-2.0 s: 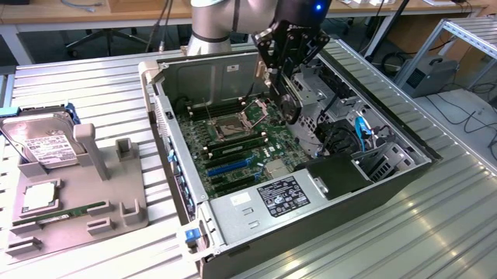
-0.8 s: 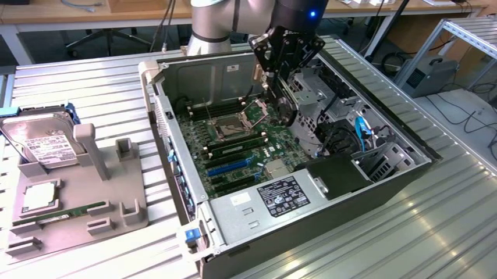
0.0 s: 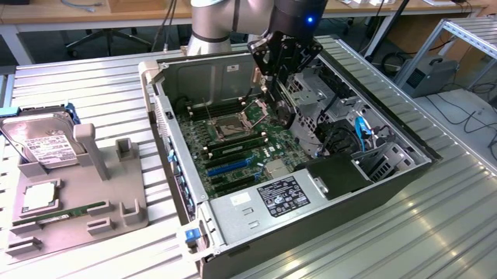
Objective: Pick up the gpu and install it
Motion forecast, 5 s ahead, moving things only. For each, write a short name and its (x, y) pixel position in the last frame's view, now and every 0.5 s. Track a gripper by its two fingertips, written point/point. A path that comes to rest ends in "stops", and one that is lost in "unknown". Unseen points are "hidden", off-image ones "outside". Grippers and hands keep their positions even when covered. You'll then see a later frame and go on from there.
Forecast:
gripper: (279, 86)/(271, 88) (278, 89)/(270, 90) (277, 91)/(269, 92) (277, 92)/(269, 94) (276, 94)/(268, 95) (276, 95)/(268, 97) stops

